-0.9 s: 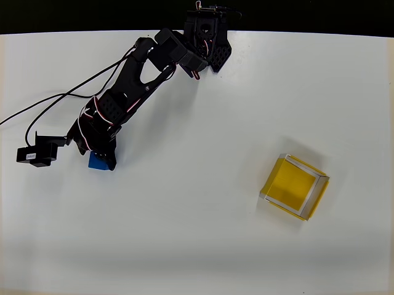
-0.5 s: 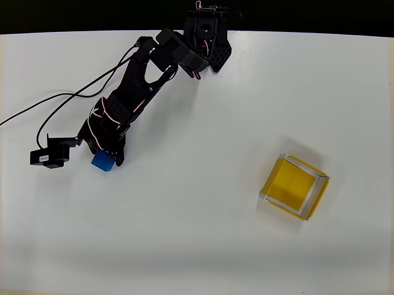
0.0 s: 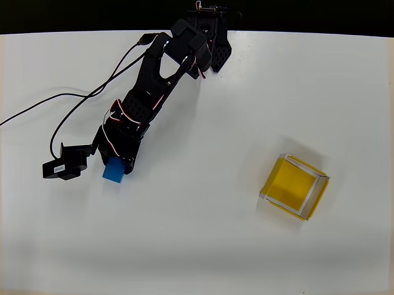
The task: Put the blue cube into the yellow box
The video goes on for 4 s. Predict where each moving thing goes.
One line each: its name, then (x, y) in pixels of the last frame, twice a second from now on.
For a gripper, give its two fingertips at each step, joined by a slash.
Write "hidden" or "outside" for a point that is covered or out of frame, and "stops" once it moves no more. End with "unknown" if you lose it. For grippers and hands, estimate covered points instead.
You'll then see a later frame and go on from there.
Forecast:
blue cube: (114, 170) (171, 212) (273, 208) (292, 207) (297, 197) (304, 185) (308, 178) stops
gripper: (108, 168)/(123, 175) (160, 218)/(180, 221) (263, 221)/(283, 214) (287, 218)/(304, 210) (291, 204)/(308, 198) (288, 195)/(314, 186) (263, 214)/(273, 211) (206, 176)/(206, 176) (191, 137)/(191, 137)

